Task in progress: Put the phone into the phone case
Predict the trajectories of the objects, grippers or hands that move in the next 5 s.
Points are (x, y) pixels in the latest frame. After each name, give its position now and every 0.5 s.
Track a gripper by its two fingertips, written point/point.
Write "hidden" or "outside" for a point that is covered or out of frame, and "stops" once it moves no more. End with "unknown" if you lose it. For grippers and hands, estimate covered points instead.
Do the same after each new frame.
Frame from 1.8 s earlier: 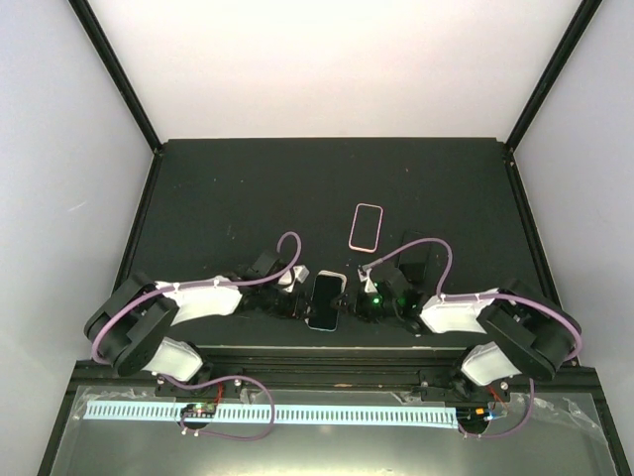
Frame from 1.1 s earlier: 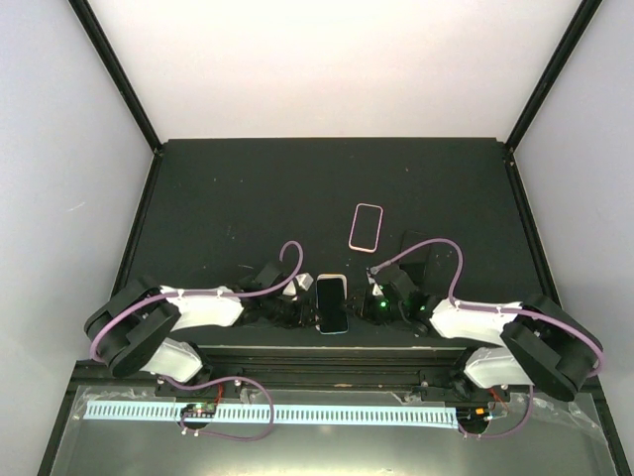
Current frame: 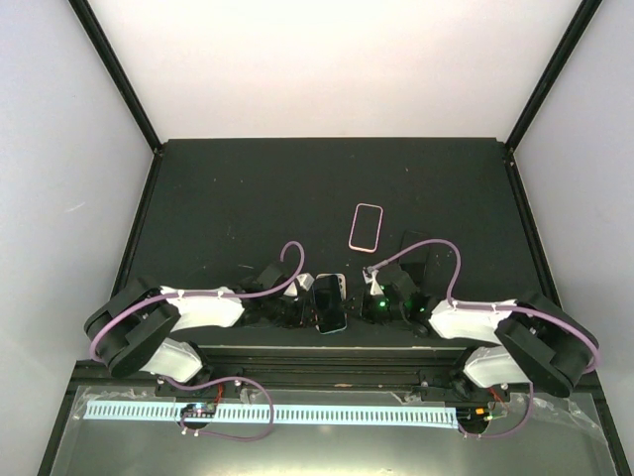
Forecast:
pale pink phone case: (332, 302) (335, 302) (333, 302) (331, 302) (332, 299) (335, 300) (334, 300) (331, 299) (323, 300) (318, 299) (317, 299)
right gripper: (350, 301)/(352, 307) (343, 301)/(346, 306) (348, 300)/(351, 305) (345, 299)/(348, 305) (342, 299)/(345, 304) (346, 298)/(349, 304) (339, 294)/(345, 301) (337, 290)/(343, 297) (335, 291)/(338, 298) (328, 293)/(331, 299) (327, 297)/(330, 301)

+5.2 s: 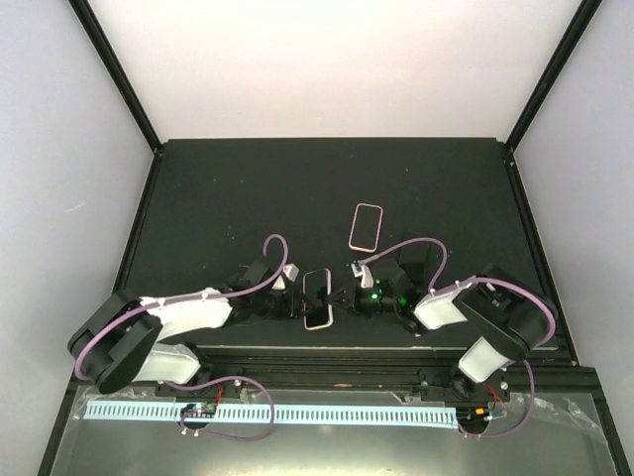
black smartphone: (317, 298) (317, 282) (317, 273) (318, 279) (318, 284) (316, 283) (317, 272) (318, 263) (312, 265) (314, 259) (318, 258)
pale pink phone case: (317, 298) (317, 282) (317, 273) (318, 280) (318, 285) (316, 283) (317, 272) (318, 263) (312, 265) (314, 259) (318, 258)
left gripper: (310, 304)/(307, 311) (308, 284)/(304, 288) (308, 283)/(304, 286) (307, 289)/(303, 292) (306, 293)/(302, 297) (306, 291)/(301, 295) (308, 280)/(303, 284) (309, 271)/(305, 275) (303, 273)/(300, 277) (304, 263)/(301, 268) (309, 258)/(306, 263)
right gripper: (326, 297)/(330, 301) (331, 284)/(334, 288) (331, 277)/(334, 281) (330, 268)/(333, 271) (329, 259)/(333, 263) (329, 262)/(333, 266) (329, 274)/(333, 278) (329, 286)/(333, 289) (332, 280)/(335, 284) (342, 270)/(344, 276) (351, 270)/(355, 278)

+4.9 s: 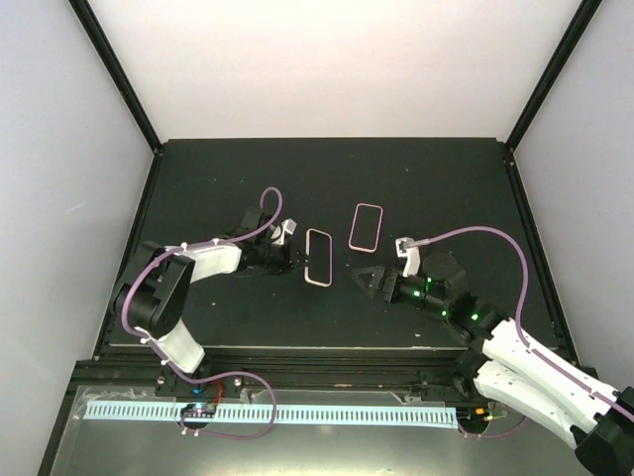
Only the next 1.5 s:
left gripper: (309, 259)/(306, 264) (305, 250)/(302, 261) (292, 237)/(283, 255) (272, 239)/(261, 261)
right gripper: (350, 271)/(353, 277) (362, 269)/(370, 285) (376, 250)/(388, 278) (387, 239)/(399, 273)

